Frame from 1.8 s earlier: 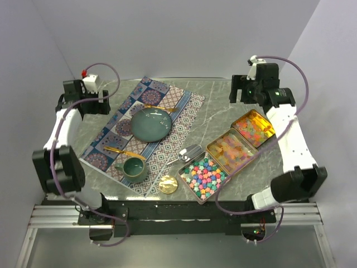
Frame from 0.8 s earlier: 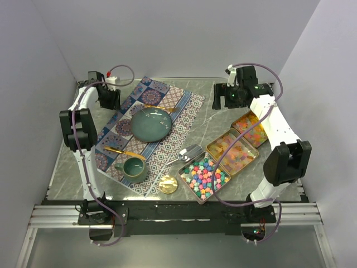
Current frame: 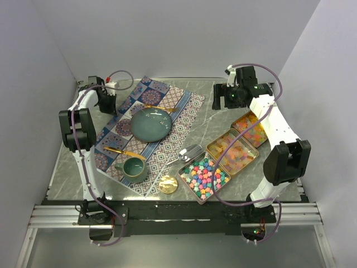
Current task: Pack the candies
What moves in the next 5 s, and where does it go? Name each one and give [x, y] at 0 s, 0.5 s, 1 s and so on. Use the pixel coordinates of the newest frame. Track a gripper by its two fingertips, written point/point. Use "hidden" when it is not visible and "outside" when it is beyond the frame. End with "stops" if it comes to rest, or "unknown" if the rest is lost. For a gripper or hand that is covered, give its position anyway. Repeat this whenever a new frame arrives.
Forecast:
patterned placemat: [142, 135] [130, 138] [118, 136] [107, 133] stops
teal plate: [151, 125] [135, 126] [122, 124] [112, 121] stops
gold fork: [162, 108] [139, 108] [126, 106] [115, 104] stops
gold knife: [125, 152] [117, 160] [107, 159] [96, 156] [96, 156] hidden hidden [96, 156] hidden [96, 156] [96, 156]
green mug: [134, 170] [134, 172] [125, 169] [114, 165] stops
round gold lid: [168, 184] [168, 181] [162, 176] [154, 174] stops
metal scoop: [187, 154] [188, 154] [188, 154] [188, 154] [188, 154] [188, 154] [188, 154] [188, 154] [187, 152] [184, 144] [177, 131]
tin of star candies: [204, 177] [204, 177] [204, 177] [204, 177] [204, 177] [204, 177] [204, 177] [204, 177] [203, 175] [198, 164] [189, 148]
gold tin of pastel gummies: [232, 152] [232, 152] [232, 152] [232, 152] [232, 152] [232, 152] [232, 152] [232, 152] [232, 151] [229, 145] [222, 133]
gold tin of bright gummies: [253, 129] [253, 129] [253, 129] [253, 129] [253, 129] [253, 129] [253, 129] [253, 129] [253, 129] [251, 125] [246, 115]
robot's left gripper: [116, 115]/[116, 115] [96, 125]/[96, 125] [82, 128]/[82, 128] [62, 118]/[73, 117] [111, 83]/[124, 88] [169, 137]/[177, 146] [175, 153]/[181, 163] [178, 157]/[184, 164] [186, 165]/[187, 166] [182, 150]/[182, 150] [175, 136]/[175, 136]
robot's right gripper: [213, 108]/[230, 106] [212, 108]/[229, 107] [212, 110]/[229, 108] [213, 111]/[230, 109] [232, 116]/[249, 116] [238, 139]/[255, 134] [243, 146]/[258, 136] [243, 144]/[252, 138] [245, 143]/[248, 141] [244, 138]/[244, 138] [235, 126]/[235, 126]

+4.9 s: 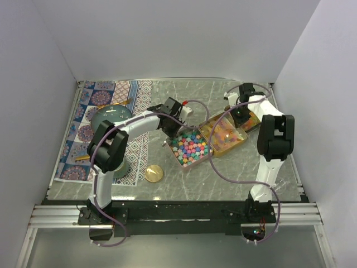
clear glass jar: [276, 184] [276, 184] [276, 184] [276, 184] hidden hidden hidden hidden hidden [221, 175] [221, 175]
robot's left gripper: [175, 136]/[175, 136] [174, 125]/[184, 135] [162, 110]/[175, 118] [161, 118]/[174, 124] [158, 124]/[169, 130] [157, 124]/[167, 131] [155, 127]/[166, 134] [154, 127]/[166, 134] [144, 118]/[159, 122] [148, 110]/[159, 120] [155, 119]/[165, 128]
robot's right gripper: [236, 127]/[236, 127] [230, 125]/[239, 120] [260, 166]/[270, 157] [265, 173]/[273, 165] [270, 176]/[277, 170] [272, 177]/[276, 173] [275, 176]/[281, 172] [275, 177]/[276, 176] [237, 164]/[237, 164] [223, 171]/[224, 165] [219, 157]/[222, 148]

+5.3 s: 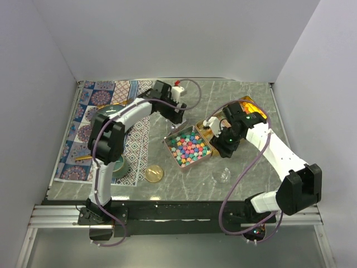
metal scoop: [176, 128] [176, 128] [174, 128] [160, 102] [163, 77] [167, 78] [169, 79] [169, 78] [189, 72] [189, 93] [184, 103]
robot's left gripper: [170, 113]/[181, 122] [168, 121]/[181, 128] [170, 125]/[177, 130] [162, 106]/[170, 106] [162, 77]/[164, 76] [168, 83]/[169, 79] [169, 83]/[171, 78] [169, 83]/[170, 78] [155, 79]/[160, 72] [167, 76]/[167, 76] [176, 87]/[176, 87]
robot's right gripper: [222, 157]/[227, 148] [226, 150]/[233, 142] [226, 150]/[232, 142] [211, 120]/[217, 114] [185, 100]/[189, 100] [169, 99]/[171, 97] [164, 99]/[166, 98] [162, 98]/[162, 98] [188, 91]/[188, 91] [200, 118]/[201, 117] [198, 116]/[198, 115]

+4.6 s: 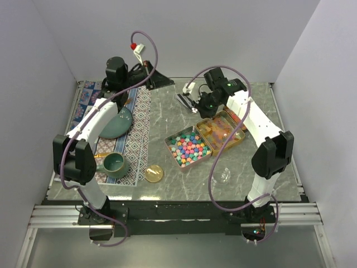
metal scoop: [186, 103] [183, 103] [182, 104] [189, 105] [199, 120] [200, 134] [197, 141] hidden hidden [185, 155] [185, 155]
robot's left gripper: [173, 81]/[173, 81] [177, 91]/[177, 91] [177, 95]/[177, 95] [175, 94]/[179, 93] [154, 108]/[162, 103] [158, 136]/[159, 135] [158, 145]/[158, 145] [156, 145]/[156, 145] [155, 144]/[155, 144] [159, 150]/[159, 150] [163, 145]/[163, 145]
robot's right gripper: [202, 117]/[202, 116] [199, 114]/[200, 113] [199, 113]/[200, 112] [200, 111]/[201, 110] [220, 121]/[220, 120] [218, 126]/[218, 124] [213, 121]/[212, 120] [205, 123]/[204, 123] [199, 133]/[198, 132] [201, 147]/[199, 146] [199, 150]/[198, 149]

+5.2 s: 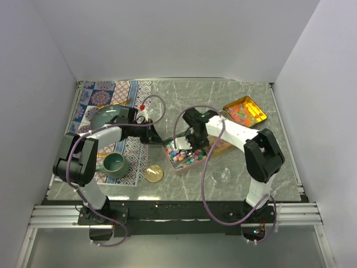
metal scoop: [184, 156] [196, 153] [216, 160] [227, 175] [232, 171] [229, 172] [225, 174] [224, 171] [206, 143] [194, 129] [200, 123]
robot's left gripper: [164, 143]/[164, 143] [164, 124]/[165, 124] [160, 119]/[162, 119] [161, 114]/[162, 114] [161, 115]/[163, 115] [162, 116]/[164, 116] [162, 112]/[164, 112] [163, 114]/[168, 114] [173, 120]/[173, 120] [185, 124]/[185, 124] [185, 120]/[185, 120]
robot's right gripper: [200, 148]/[199, 147] [202, 145]/[201, 144] [237, 154]/[236, 153] [252, 172]/[252, 171] [259, 165]/[258, 164] [259, 163]/[258, 161] [256, 159]/[256, 158] [255, 156]/[254, 155] [231, 142]/[231, 140] [213, 132]/[213, 131] [209, 127]/[210, 125]

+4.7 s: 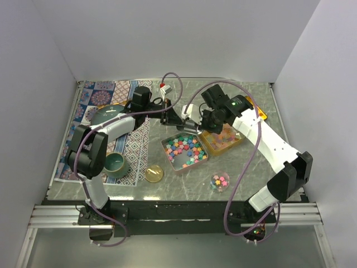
metal scoop: [190, 128] [209, 118] [230, 124] [236, 127] [234, 131] [225, 132] [214, 132] [208, 133] [213, 131] [221, 133] [215, 122]
gold tin of pastel gummies: [220, 132] [220, 132] [220, 132] [220, 132] [220, 132] [219, 133] [214, 133] [210, 132] stops
robot's left gripper: [185, 124]/[185, 124] [172, 92]/[173, 92] [159, 99]/[160, 99] [155, 105]/[156, 104] [153, 105]/[154, 105] [153, 106]/[154, 105] [153, 106]/[154, 105] [153, 106]/[154, 105] [154, 115]/[155, 114] [154, 111]/[155, 110] [156, 109]/[157, 108]
robot's right gripper: [209, 131]/[209, 130] [228, 122]/[228, 121] [246, 121]/[246, 120] [255, 116]/[255, 115] [248, 122]/[248, 121] [238, 123]/[238, 122] [231, 128]/[231, 127] [223, 134]/[223, 133] [216, 132]/[216, 131] [223, 141]/[223, 140] [228, 127]/[229, 125]

